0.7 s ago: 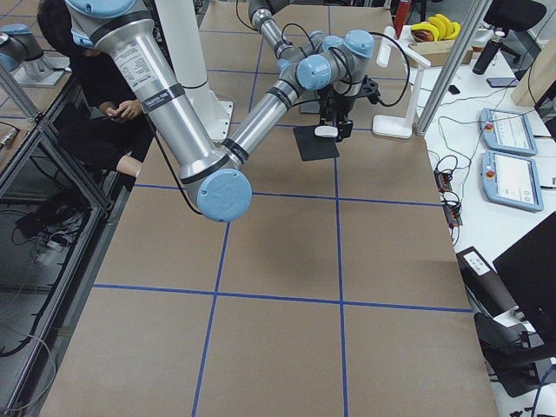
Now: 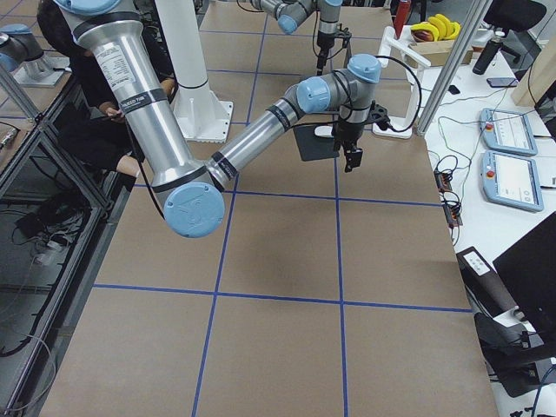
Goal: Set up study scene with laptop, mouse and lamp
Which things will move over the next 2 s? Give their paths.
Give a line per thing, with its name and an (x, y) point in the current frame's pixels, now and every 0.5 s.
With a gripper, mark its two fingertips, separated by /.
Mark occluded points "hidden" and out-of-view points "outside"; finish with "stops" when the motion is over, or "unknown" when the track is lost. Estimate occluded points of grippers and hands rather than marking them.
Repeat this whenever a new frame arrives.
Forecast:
robot's left gripper: (321, 69)/(317, 78) (333, 35)/(327, 43) (344, 10)/(339, 17) outside/(337, 2) outside/(318, 2)
robot's right gripper: (336, 150)/(347, 170) (337, 156)/(349, 175) (338, 170)/(348, 190) (326, 210)/(328, 236) (299, 244)/(299, 274)

